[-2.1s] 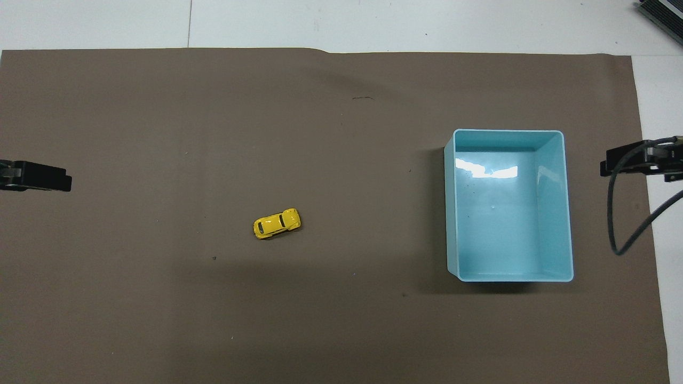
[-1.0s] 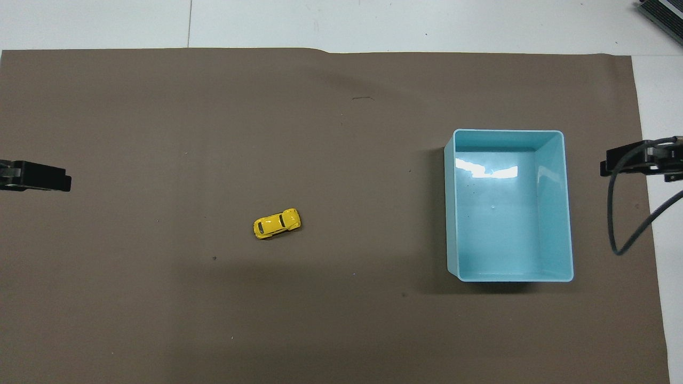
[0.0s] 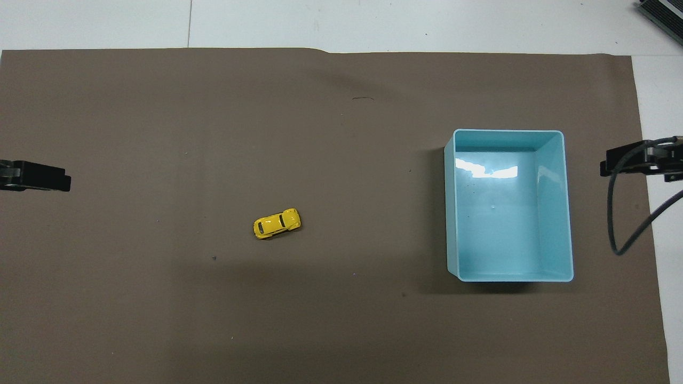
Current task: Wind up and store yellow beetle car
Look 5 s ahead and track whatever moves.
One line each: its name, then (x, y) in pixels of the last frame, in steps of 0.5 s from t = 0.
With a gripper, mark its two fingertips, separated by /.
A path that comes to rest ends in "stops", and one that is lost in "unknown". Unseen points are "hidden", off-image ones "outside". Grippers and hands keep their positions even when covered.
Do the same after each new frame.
robot's left gripper: (71, 182)/(10, 180) (71, 182)/(10, 180) (72, 182)/(11, 181) (79, 180)/(20, 191) (86, 165)/(43, 201) (85, 154)/(68, 204) (119, 151)/(122, 198) (176, 161)/(190, 201) (234, 182)/(255, 215) (267, 200)/(287, 233) (275, 212)/(292, 245)

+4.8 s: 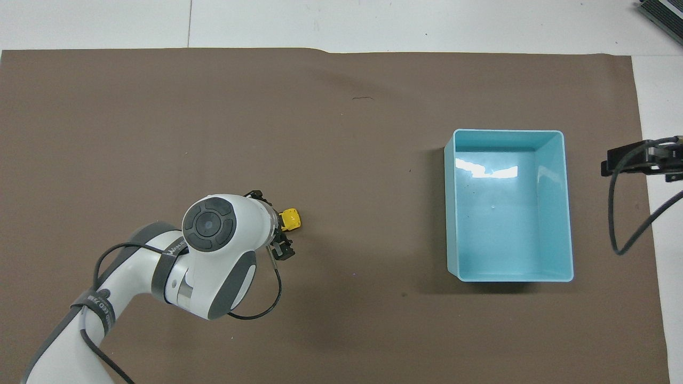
yellow toy beetle car: (277, 223) (278, 223) (282, 228) (273, 229) (247, 230) (216, 230) (205, 229) (236, 221) (354, 189) (415, 167) (422, 165)
robot's left gripper: (270, 206)/(289, 239) (275, 213)/(292, 246) (281, 221)/(287, 237) (273, 222)/(279, 238) (249, 223)/(254, 240) (215, 222)/(219, 238) (202, 222)/(206, 239) (183, 205)/(191, 240) (182, 197)/(189, 233) (181, 196)/(189, 231) (180, 190)/(188, 226)

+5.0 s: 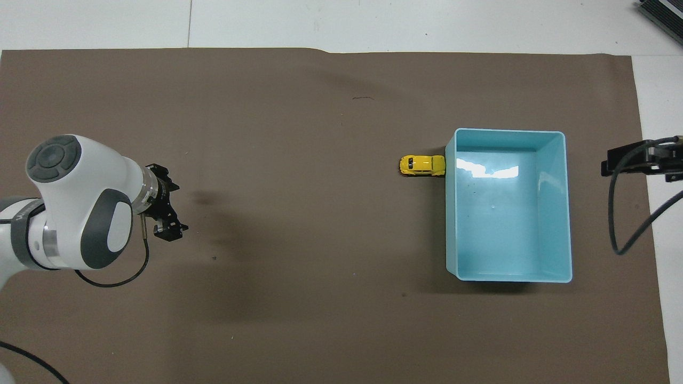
robot's left gripper: (178, 188)/(186, 224) (158, 157)/(168, 196) (138, 131)/(138, 176) (128, 116)/(111, 161) (129, 124)/(97, 160) (122, 149)/(76, 168) (111, 163)/(60, 168) (80, 171)/(22, 174) (70, 183)/(8, 184) stops
robot's right gripper: (668, 173)/(607, 169) (661, 171)/(601, 166) (618, 175)/(563, 165) (565, 177)/(517, 156) (530, 181)/(493, 149) (484, 184)/(466, 143) (474, 182)/(467, 138) (439, 186)/(435, 146) (424, 190)/(420, 153) (429, 185)/(425, 149) (433, 177)/(431, 155)

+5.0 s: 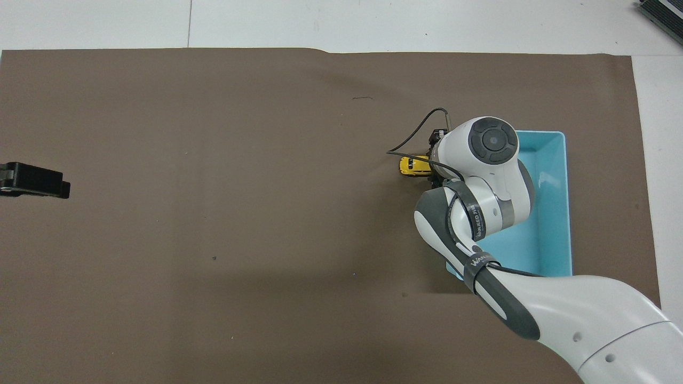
yellow toy beetle car: (423, 165) (423, 166) (420, 166) (410, 160) (419, 168) (443, 176) (467, 186) (515, 200) (505, 214) (503, 223) (497, 235)
robot's left gripper: (70, 188)/(8, 189) (69, 188)/(7, 189) (68, 188)/(6, 189) (56, 187)/outside stops
robot's right gripper: (433, 177)/(431, 155) (432, 173)/(430, 156) (420, 172)/(418, 155) (418, 166)/(414, 148) (433, 168)/(422, 152) (461, 173)/(443, 163) (505, 179)/(484, 176) (525, 187)/(505, 189) (516, 206)/(498, 207) (514, 215)/(496, 216) (509, 226)/(486, 227)

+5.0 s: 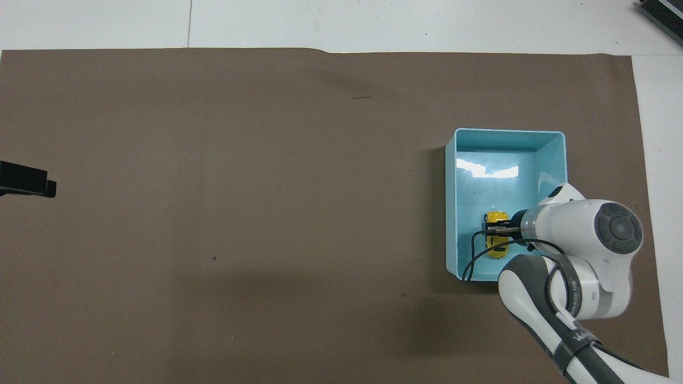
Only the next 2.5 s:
robot's right gripper: (509, 226)/(487, 227) (524, 212)/(486, 214) (559, 187)/(517, 188) (593, 171)/(544, 169) (626, 184)/(571, 181) (646, 194)/(587, 187)

